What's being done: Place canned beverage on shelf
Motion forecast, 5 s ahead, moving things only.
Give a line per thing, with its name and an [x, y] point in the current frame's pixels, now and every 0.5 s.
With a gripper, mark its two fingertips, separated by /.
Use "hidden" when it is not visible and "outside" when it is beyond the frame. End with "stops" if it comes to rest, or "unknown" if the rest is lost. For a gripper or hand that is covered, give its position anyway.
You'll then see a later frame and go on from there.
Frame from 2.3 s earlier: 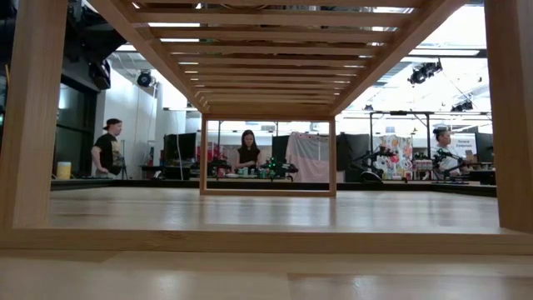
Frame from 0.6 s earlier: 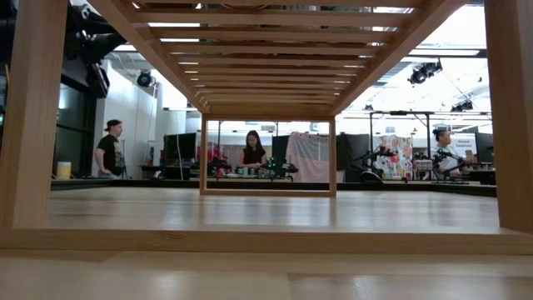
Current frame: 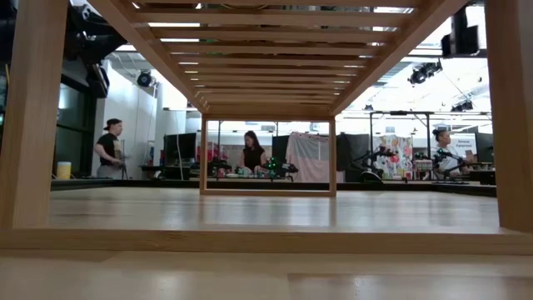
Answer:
left gripper: [152, 32]/[142, 17] [152, 32]/[142, 17] [152, 33]/[142, 19] [152, 35]/[142, 21] [152, 35]/[142, 21] [140, 12]/[125, 5] outside outside outside outside outside
right gripper: [411, 18]/[425, 8] [375, 35]/[389, 23] [372, 36]/[386, 24] [368, 34]/[382, 23] [362, 33]/[377, 22] outside outside outside outside outside outside

